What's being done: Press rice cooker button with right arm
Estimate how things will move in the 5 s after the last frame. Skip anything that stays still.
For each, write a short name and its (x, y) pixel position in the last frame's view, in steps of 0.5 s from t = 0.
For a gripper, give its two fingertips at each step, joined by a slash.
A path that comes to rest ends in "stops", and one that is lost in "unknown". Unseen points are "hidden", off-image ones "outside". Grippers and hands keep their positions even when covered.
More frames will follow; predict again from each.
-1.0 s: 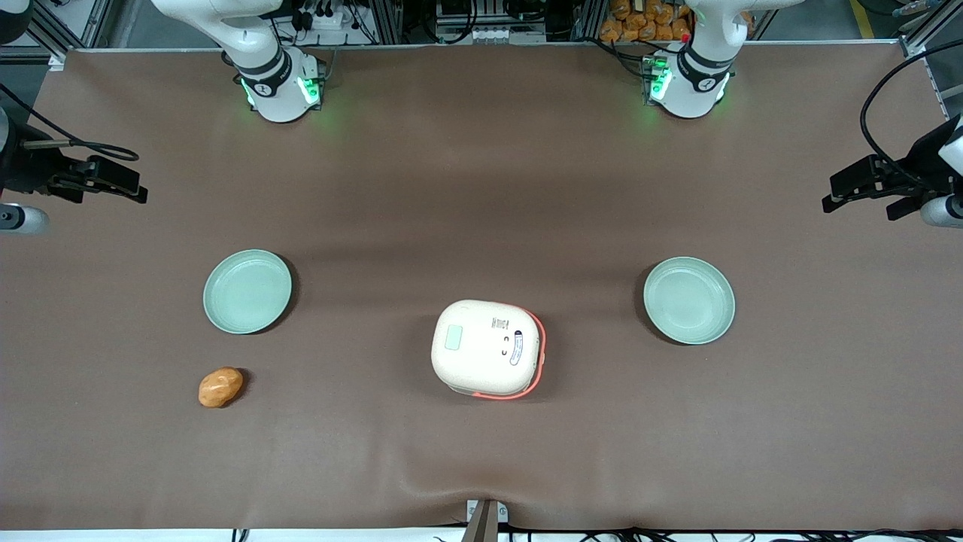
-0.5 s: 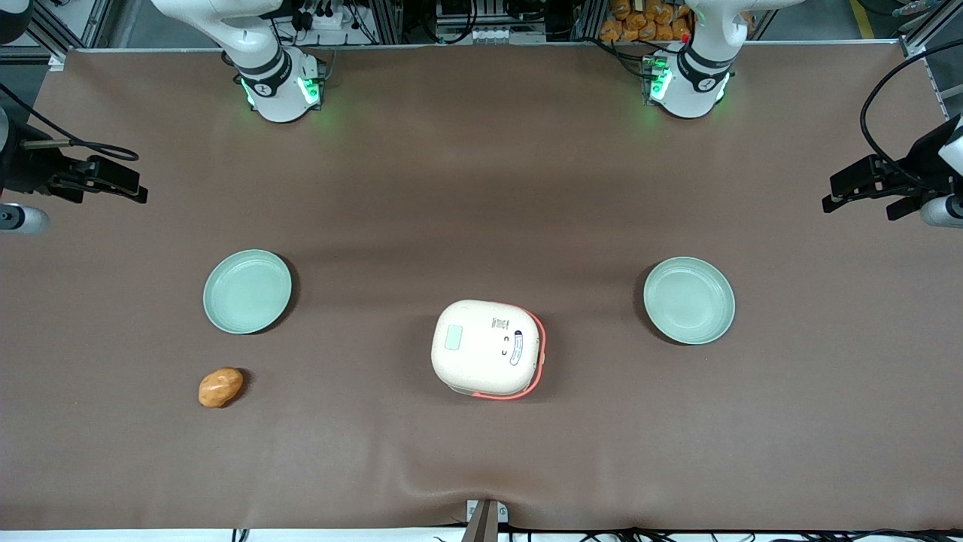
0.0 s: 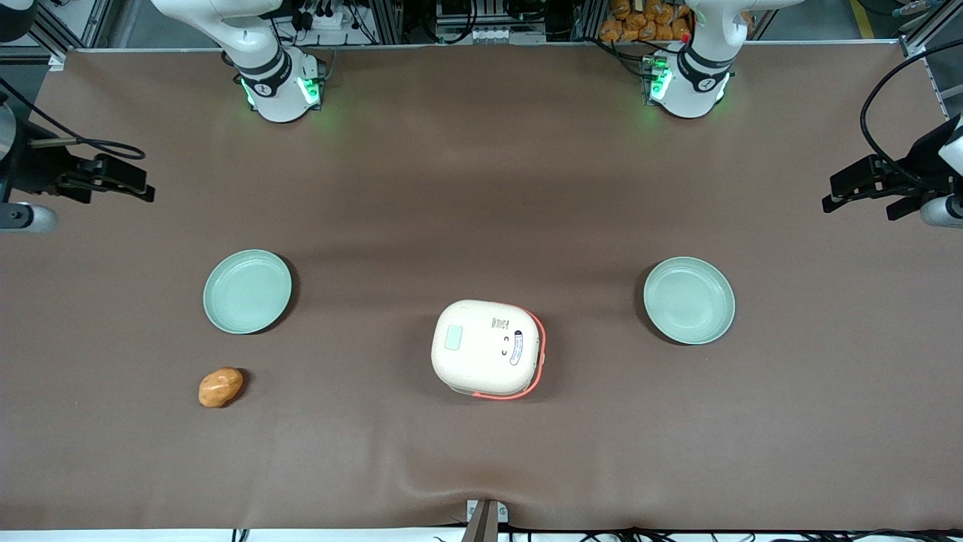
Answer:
white rice cooker lid: (486, 346) (486, 346) (486, 346) (486, 346) (486, 346) (486, 346) (486, 346) (486, 346) (486, 346) (489, 343) (509, 339)
gripper: (93, 197)/(151, 195) (165, 214)/(222, 203) (290, 266)/(346, 253) (394, 299)/(411, 296) (432, 311)/(433, 311) (451, 335)/(452, 335) (460, 335)/(460, 335) (461, 338)/(462, 338) (461, 342)/(462, 342) (454, 337)/(467, 335) (372, 316)/(419, 311)

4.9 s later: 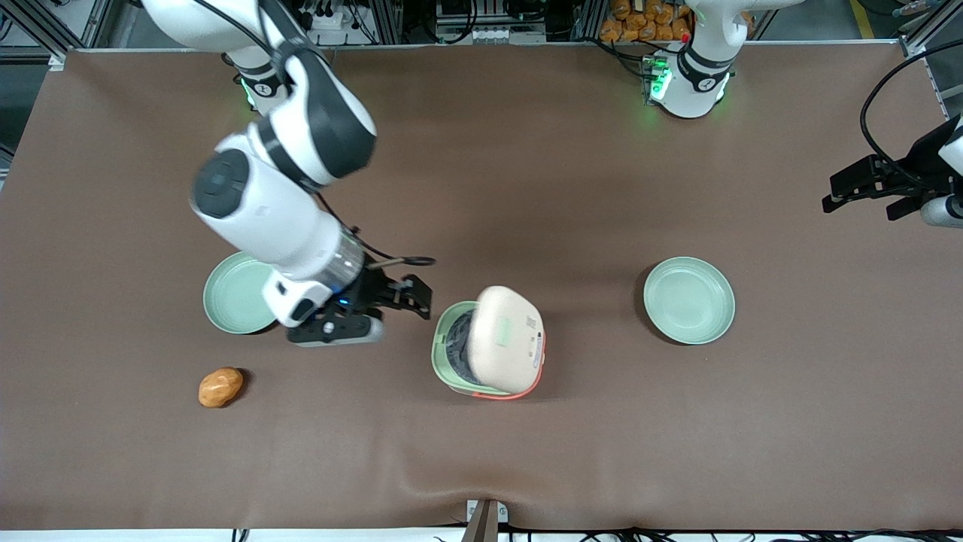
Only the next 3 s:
white rice cooker lid: (506, 339) (531, 340) stops
gripper: (383, 320)/(427, 316) (305, 290)/(356, 287) (201, 236)/(258, 237) (111, 215)/(172, 215) (78, 203)/(139, 204) (78, 208)/(139, 209) (81, 211)/(142, 212)

